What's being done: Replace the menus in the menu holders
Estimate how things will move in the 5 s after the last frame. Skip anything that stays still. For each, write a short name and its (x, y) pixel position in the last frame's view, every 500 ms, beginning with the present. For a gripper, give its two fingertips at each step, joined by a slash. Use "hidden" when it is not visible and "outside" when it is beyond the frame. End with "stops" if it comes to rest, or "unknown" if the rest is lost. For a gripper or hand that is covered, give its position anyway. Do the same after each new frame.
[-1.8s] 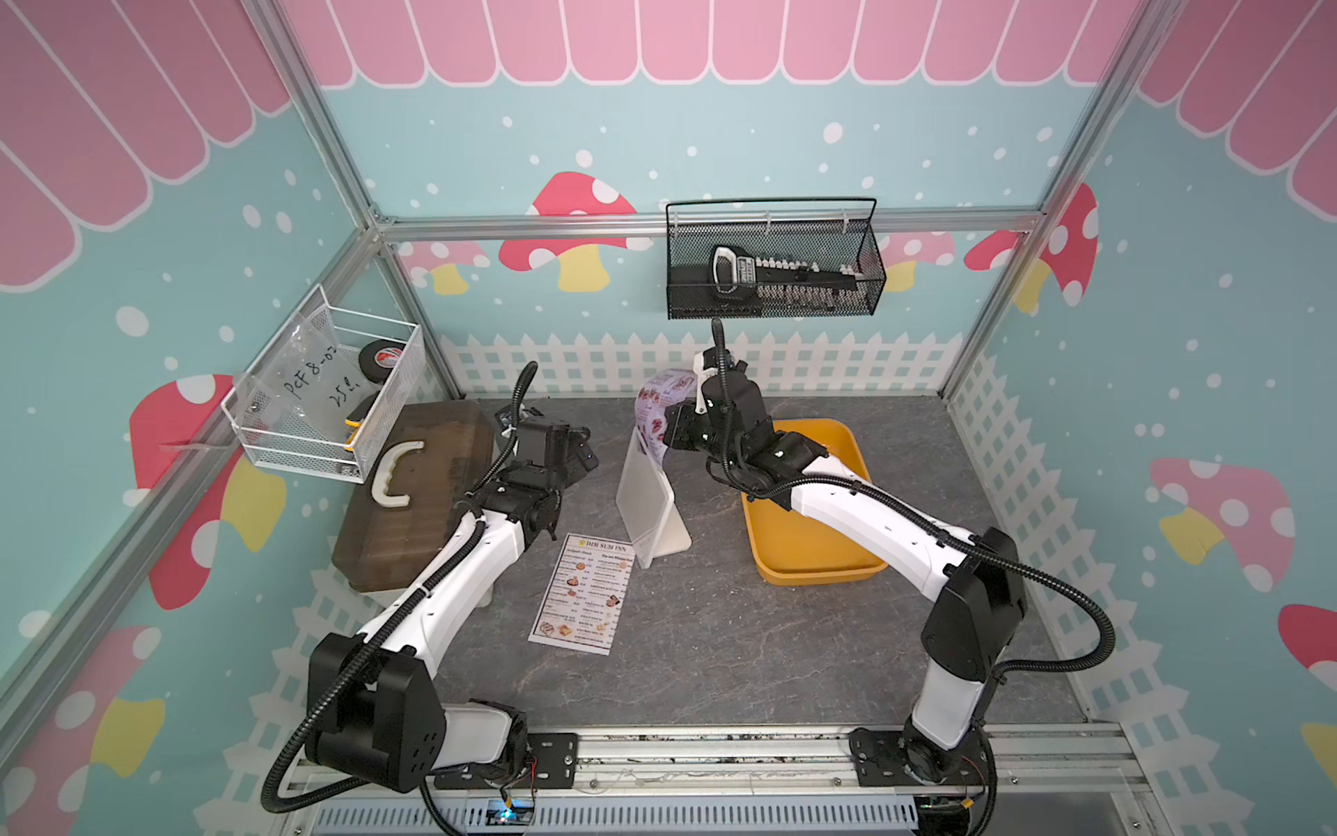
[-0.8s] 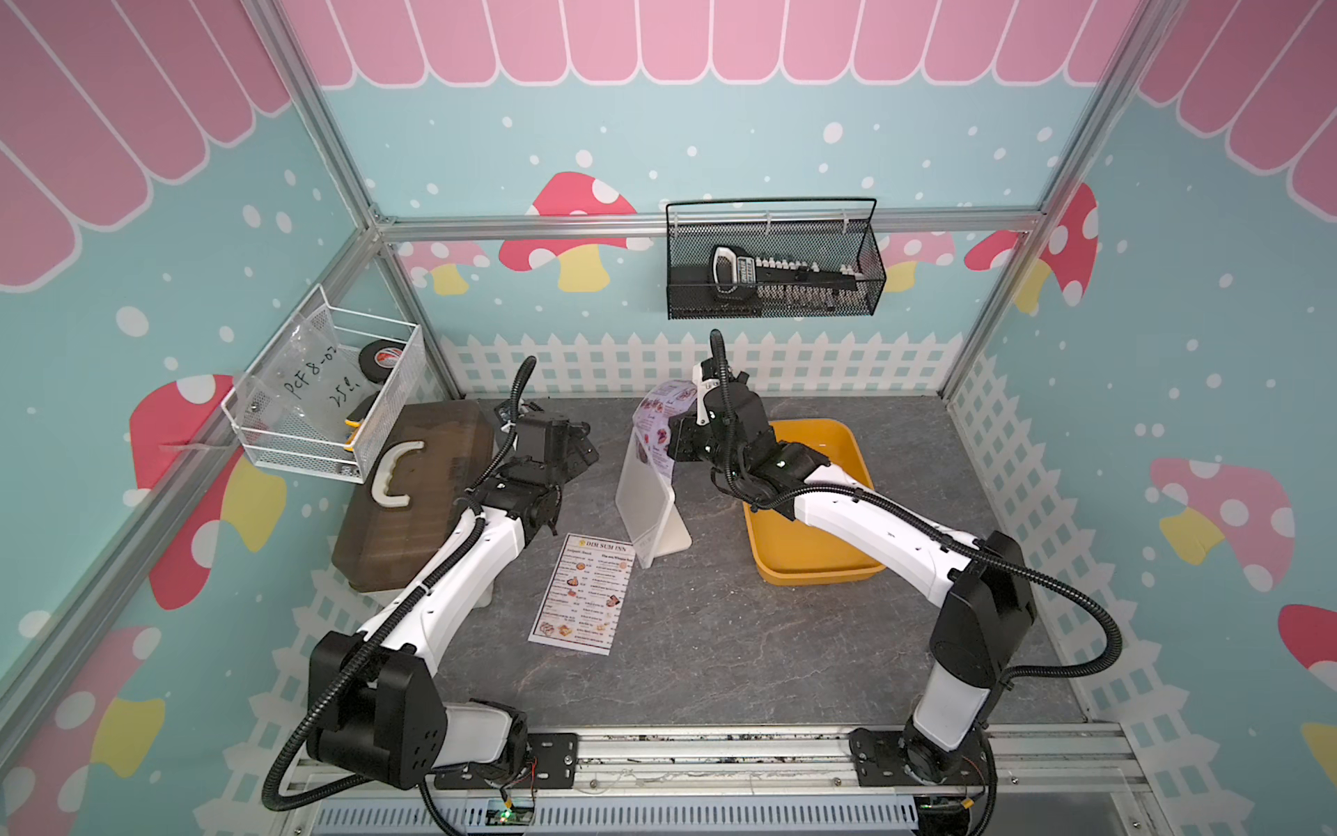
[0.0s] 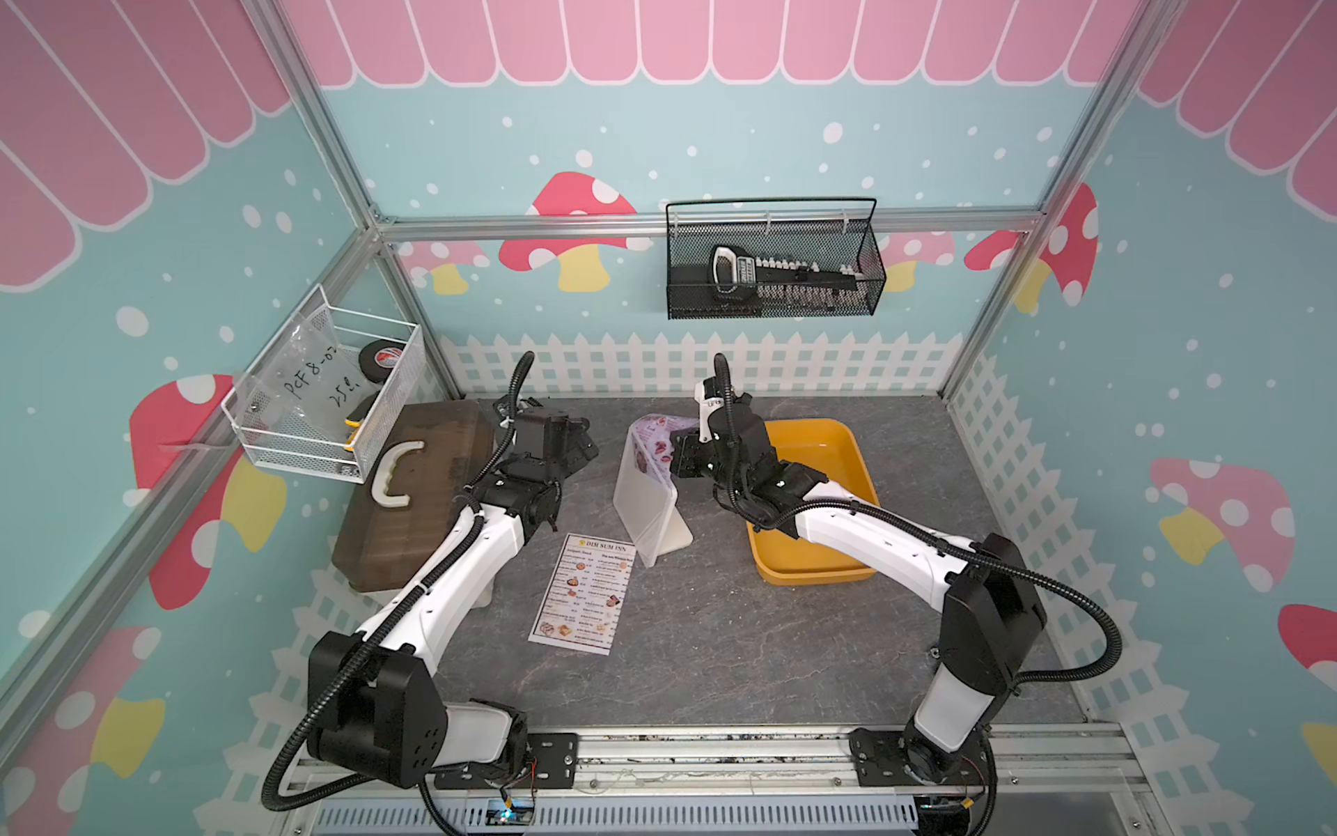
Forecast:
pink menu sheet: (658, 445) (662, 434) (666, 424) (669, 421) (672, 423) (673, 426) (671, 425) (672, 421) (675, 421) stops

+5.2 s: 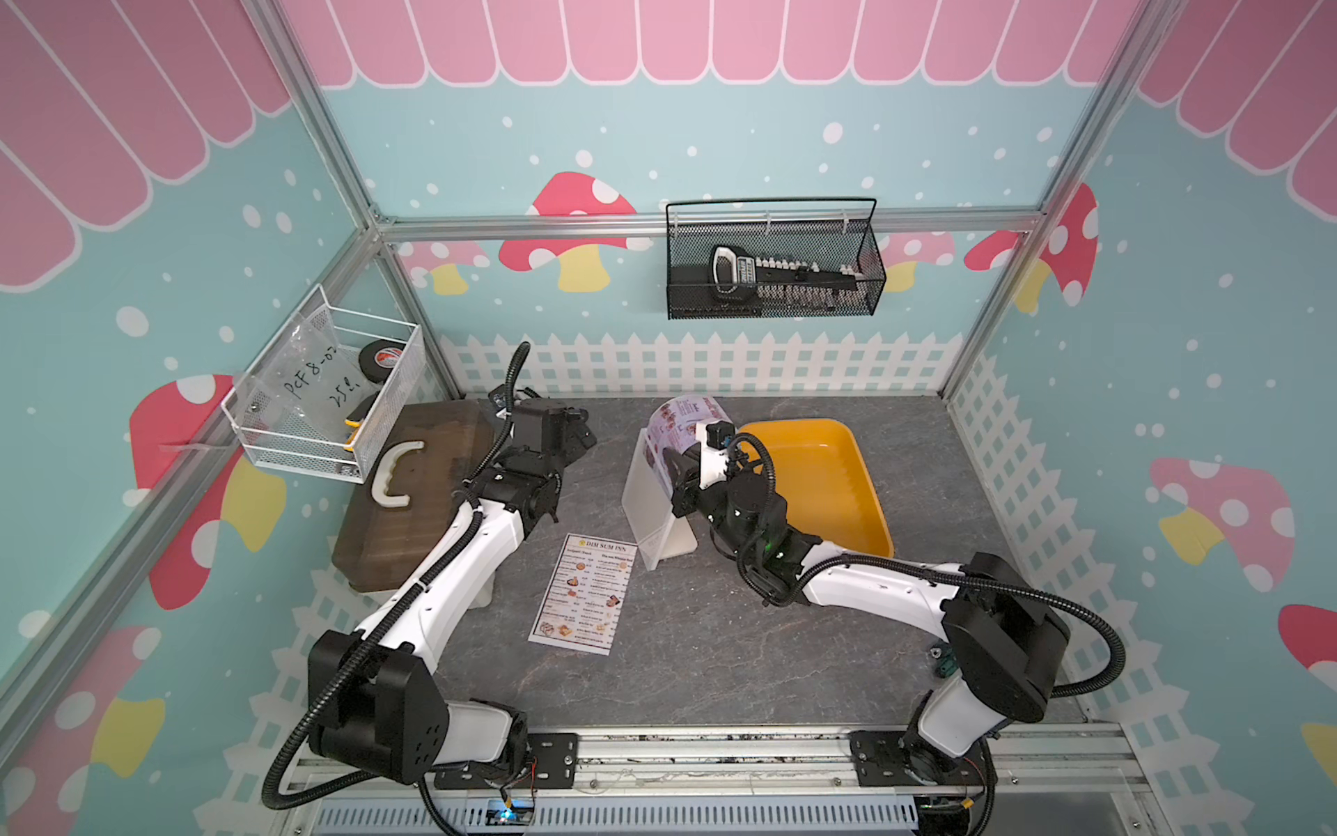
pink menu sheet: (677, 439) (675, 437) (671, 449) (671, 450) (667, 451) (663, 458) (660, 466) (658, 475) (655, 482) stops

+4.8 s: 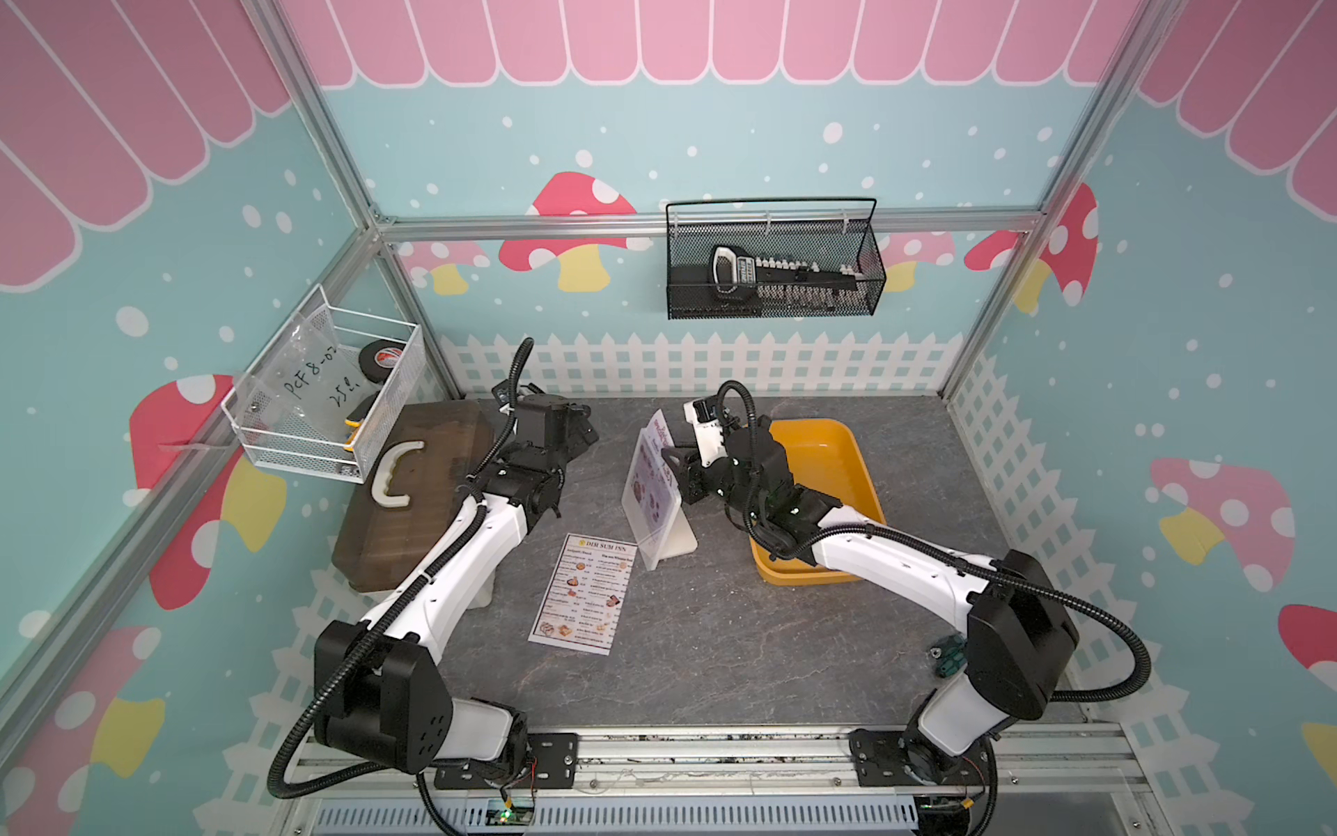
robot's right gripper: (663, 451)/(674, 446) (662, 456)/(665, 455) (658, 461)/(665, 458) (659, 457)/(664, 455) (658, 461)/(661, 459) (658, 467)/(662, 465) (664, 474)/(668, 472) (668, 474)/(672, 473) (669, 480)/(673, 478) (668, 485)/(671, 484) (672, 479)/(690, 470)

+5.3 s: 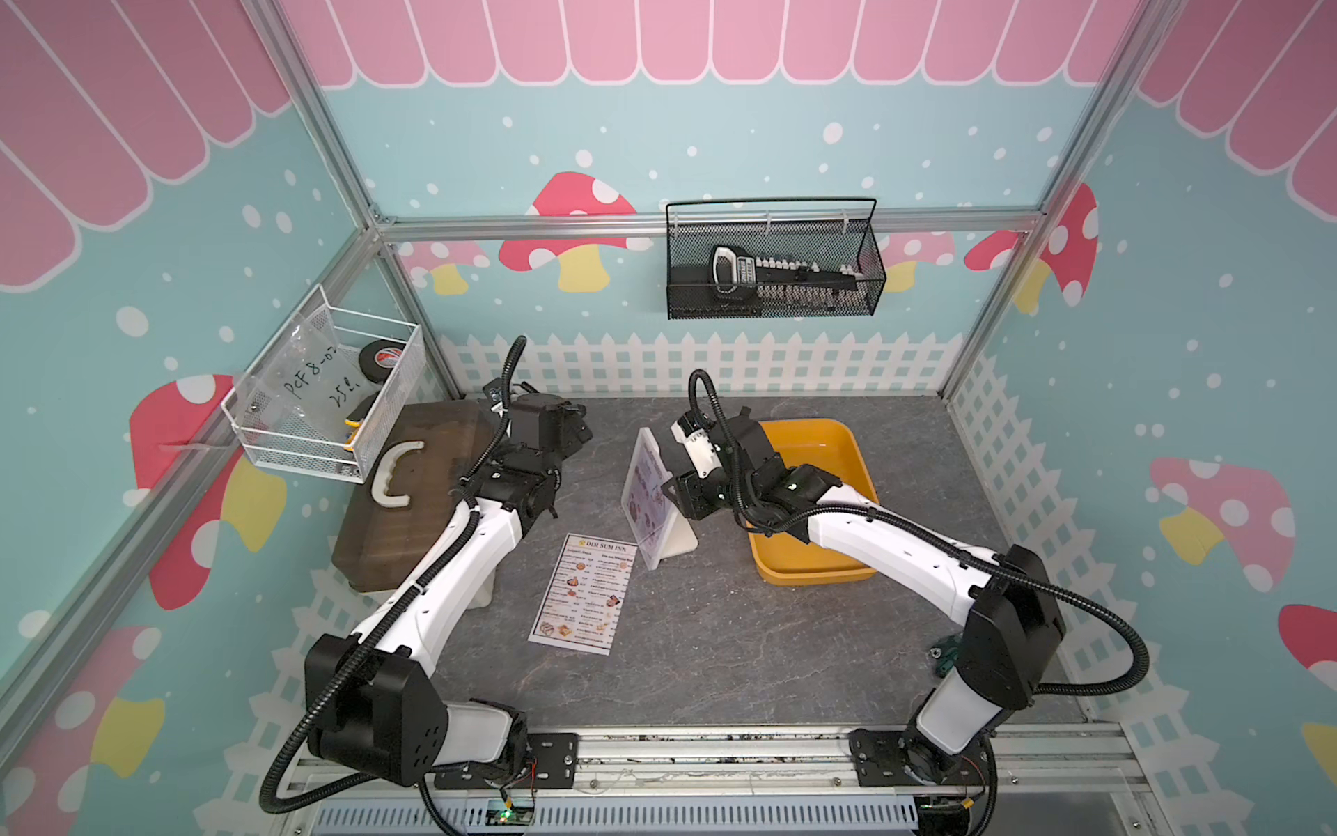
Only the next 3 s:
pink menu sheet: (650, 500) (654, 498) (673, 488) stops
white menu holder: (654, 502) (657, 500) (673, 490) stops
robot's left gripper: (524, 440)/(569, 412) (518, 439)/(564, 411) (517, 436)/(564, 408) (515, 436)/(562, 409) (533, 453)/(582, 435) (510, 512)/(559, 503) (511, 504)/(561, 497)
robot's right gripper: (663, 488)/(686, 476) (676, 498)/(699, 487) (708, 478)/(730, 469) (710, 467)/(736, 456) (806, 453)/(848, 449) (876, 503)/(929, 506) (868, 506)/(920, 508)

